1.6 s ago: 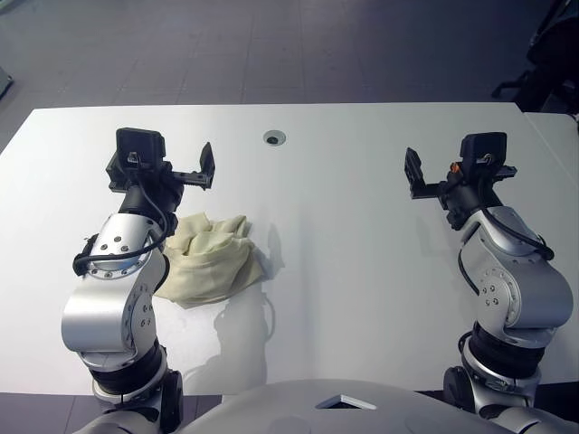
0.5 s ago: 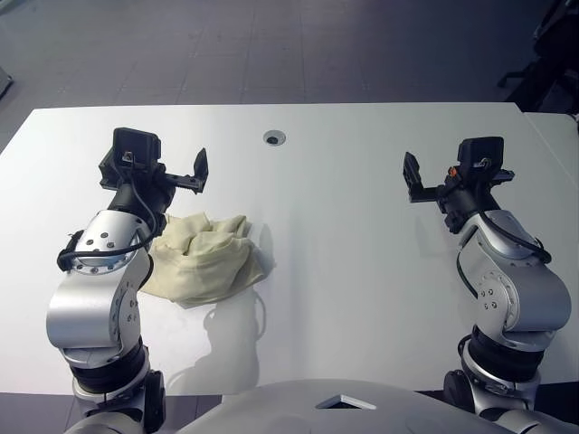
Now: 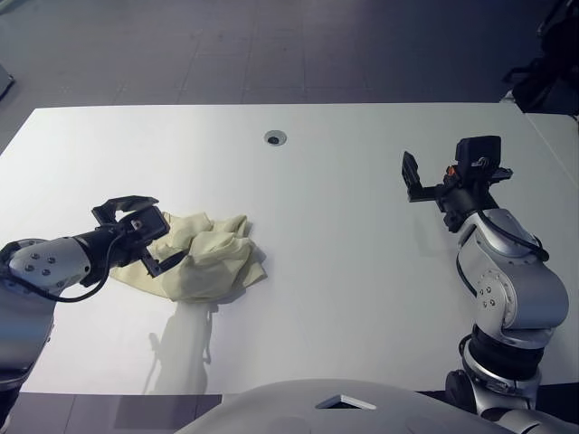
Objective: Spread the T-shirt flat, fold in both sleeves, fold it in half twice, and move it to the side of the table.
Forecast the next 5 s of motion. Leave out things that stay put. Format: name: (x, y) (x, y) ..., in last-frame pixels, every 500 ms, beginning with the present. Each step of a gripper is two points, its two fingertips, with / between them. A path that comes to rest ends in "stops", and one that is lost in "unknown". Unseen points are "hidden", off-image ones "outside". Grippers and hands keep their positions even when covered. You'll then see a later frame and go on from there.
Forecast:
pale yellow T-shirt: (195, 259) (214, 260) (232, 261) (246, 262) stops
left gripper: (187, 251)/(158, 201) (206, 247)/(178, 196) (225, 243)/(198, 192) (246, 248)/(219, 198) (264, 280)/(242, 239) (260, 270)/(247, 250) (257, 266)/(255, 264) (255, 288)/(254, 285) (254, 312)/(253, 310) (257, 319)/(256, 316) (259, 312)/(258, 309)
right gripper: (404, 151)/(481, 150) (399, 150)/(474, 147) (393, 149)/(466, 143) (388, 149)/(460, 141) (390, 152)/(462, 146) (390, 151)/(462, 145) (378, 159)/(442, 148) (336, 203)/(360, 168) (314, 233)/(306, 182) (297, 241)/(285, 196) (294, 235)/(285, 205)

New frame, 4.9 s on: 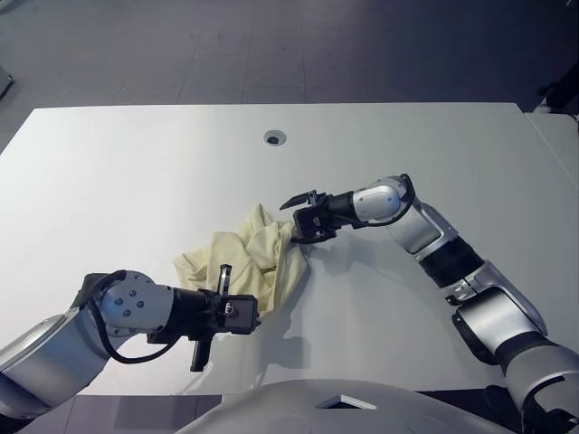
pale yellow T-shirt: (247, 266) (256, 250) (265, 235) (276, 202) (295, 98) (306, 72) (306, 163) (303, 242) (299, 262) (299, 261) (297, 257)
left gripper: (261, 323)/(260, 320) (253, 270)/(252, 266) (245, 216)/(243, 213) (239, 174)/(237, 170) outside outside outside (253, 314)/(253, 310) (280, 280)/(278, 251) (286, 167)/(259, 123) (275, 176)/(252, 133)
right gripper: (289, 241)/(280, 209) (311, 214)/(308, 189) (333, 187)/(336, 169) (350, 165)/(359, 154) outside outside outside (380, 295)/(384, 284) (378, 251)/(377, 227) (341, 152)/(368, 119) (353, 164)/(378, 127)

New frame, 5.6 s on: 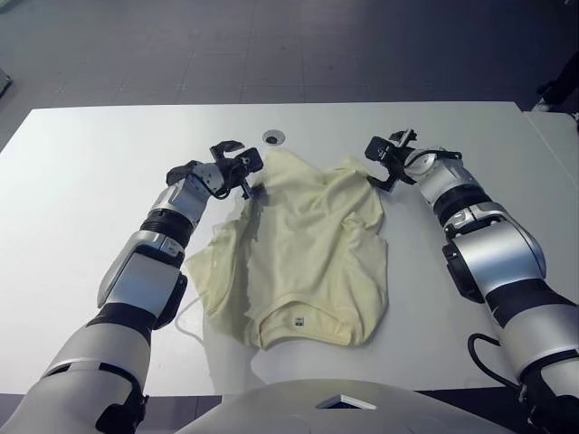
pale yellow T-shirt: (295, 252) (292, 246) (289, 244) (287, 243) (278, 237) (277, 237) (277, 237) (277, 237) (277, 237) (283, 239) (285, 239)
left gripper: (263, 188)/(244, 146) (253, 180)/(227, 142) (250, 162)/(218, 131) (258, 160)/(225, 131) (238, 163)/(200, 137) (241, 107)/(176, 101) (185, 88)/(102, 89) (189, 95)/(108, 95) (193, 98)/(111, 98) (193, 120)/(111, 122) (184, 197)/(109, 203)
right gripper: (366, 177)/(390, 137) (372, 167)/(399, 127) (370, 134)/(409, 95) (352, 139)/(392, 108) (354, 131)/(399, 104) (354, 178)/(388, 174) (339, 240)/(366, 234) (346, 223)/(355, 222) (350, 222)/(354, 222) (384, 232)/(387, 232) (399, 223)/(414, 220)

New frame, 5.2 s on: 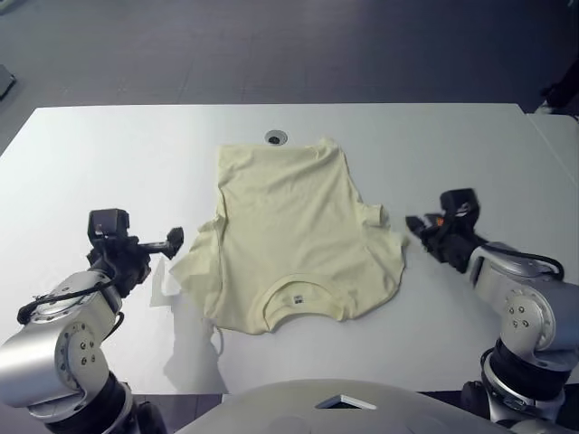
left gripper: (180, 228)/(108, 235) (181, 242)/(132, 247) (182, 256)/(157, 259) (184, 270)/(181, 270) (199, 261)/(196, 261) (214, 252)/(211, 251) (229, 243)/(226, 241) (246, 193)/(219, 196) (206, 148)/(152, 163) (192, 142)/(129, 161) (183, 148)/(117, 168)
right gripper: (405, 219)/(425, 215) (402, 209)/(437, 206) (399, 200)/(449, 197) (395, 191)/(461, 187) (393, 194)/(459, 192) (391, 198)/(457, 196) (388, 202)/(455, 201) (384, 218)/(444, 218) (365, 246)/(403, 247) (368, 255)/(384, 255) (383, 252)/(386, 252)

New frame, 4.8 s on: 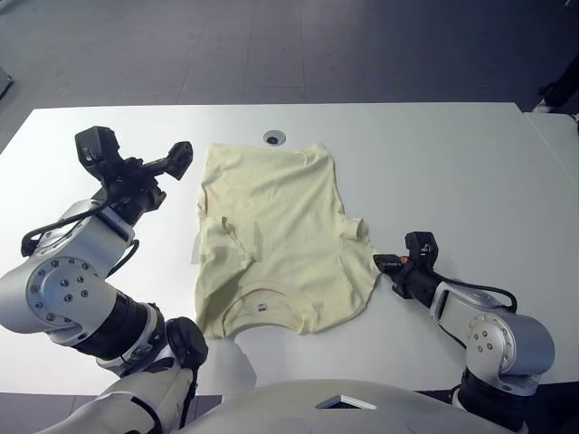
pale yellow T-shirt: (280, 241) (297, 246) (288, 245) stops
left gripper: (189, 143)/(125, 163) (174, 156)/(104, 176) (192, 162)/(124, 178) (200, 231)/(149, 218) (205, 282)/(168, 251) (211, 288)/(176, 255) (214, 288)/(179, 255) (216, 290)/(181, 259) (207, 309)/(189, 262) (217, 321)/(212, 278) (232, 330)/(238, 299)
right gripper: (373, 257)/(376, 257) (397, 244)/(400, 246) (326, 237)/(331, 237) (356, 242)/(377, 228) (354, 280)/(378, 243) (338, 294)/(362, 249) (342, 285)/(366, 241) (332, 295)/(356, 251) (353, 268)/(383, 220) (356, 278)/(372, 236) (353, 300)/(349, 267)

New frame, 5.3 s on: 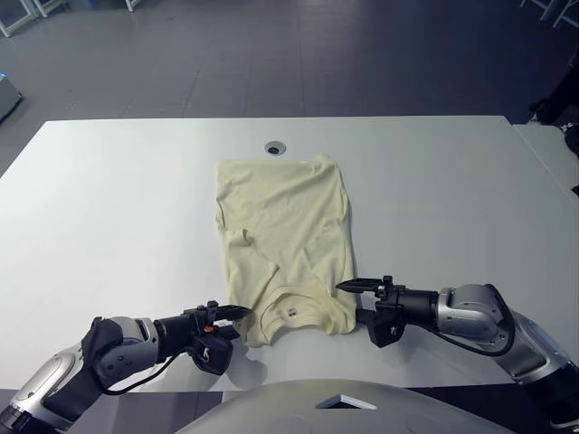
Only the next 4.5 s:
pale yellow T-shirt: (286, 248) (290, 262) (294, 279) (292, 291) (291, 263) (289, 251) (289, 242) (289, 237) (289, 230) (289, 227)
left gripper: (241, 335)/(253, 311) (246, 352)/(258, 336) (249, 377)/(259, 369) (238, 394)/(250, 385) (250, 276)/(255, 273) (248, 219)/(250, 216) (241, 201)/(244, 199) (238, 203)/(241, 201) (231, 167)/(220, 165) (249, 191)/(228, 175)
right gripper: (351, 314)/(335, 286) (355, 324)/(345, 309) (361, 339)/(356, 333) (366, 333)/(365, 322) (349, 258)/(352, 250) (329, 209)/(332, 201) (329, 193)/(331, 185) (326, 188)/(328, 181) (337, 147)/(349, 143) (326, 152)/(341, 133)

